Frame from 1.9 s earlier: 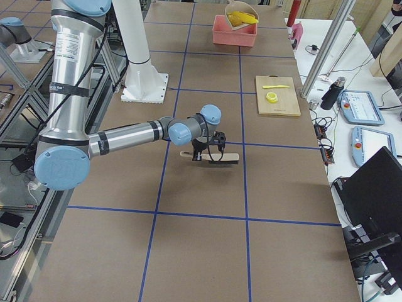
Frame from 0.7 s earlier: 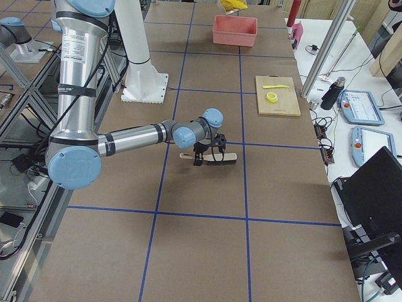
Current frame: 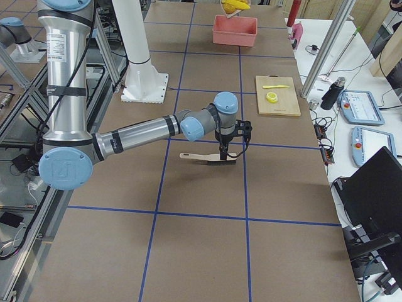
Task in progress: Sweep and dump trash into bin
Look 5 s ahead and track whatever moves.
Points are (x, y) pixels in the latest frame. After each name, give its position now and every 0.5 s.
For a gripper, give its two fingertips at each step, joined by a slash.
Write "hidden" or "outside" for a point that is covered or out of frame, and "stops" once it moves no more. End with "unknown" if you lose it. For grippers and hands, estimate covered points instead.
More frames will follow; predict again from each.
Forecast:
beige dustpan: (233, 4) (234, 5) (235, 6) (234, 5) (233, 4) (234, 3) (237, 3) (233, 14) (227, 30) (221, 46) (217, 55)
yellow toy corn cob: (238, 4) (235, 16) (232, 27) (230, 29) (229, 31) stops
robot's left gripper: outside outside outside outside outside outside outside outside (230, 2)/(230, 2) (218, 28)/(218, 28) (212, 46)/(212, 46)
robot's right gripper: (223, 142)/(223, 159) (233, 159)/(235, 178) (232, 173)/(233, 193) (231, 182)/(230, 203) (227, 188)/(225, 210) (225, 190)/(222, 213) (225, 192)/(222, 214) (220, 196)/(216, 218) (217, 197)/(214, 219) (216, 198)/(213, 220) (214, 200)/(211, 222)

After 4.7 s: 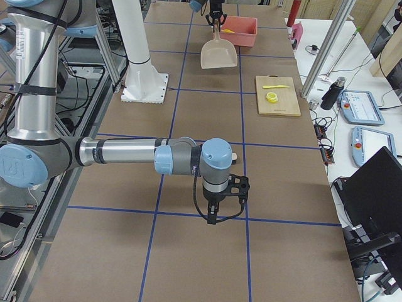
beige dustpan: (219, 51) (216, 57) (213, 63) (210, 69) stops
robot's left gripper: (216, 35)/(216, 35) (212, 49)/(212, 49) (211, 50)/(211, 50) (212, 54)/(212, 54) (213, 55)/(212, 55) (221, 53)/(210, 52) (231, 45)/(219, 46) (237, 29)/(227, 34) (237, 7)/(236, 13) outside/(230, 3) outside/(222, 3)

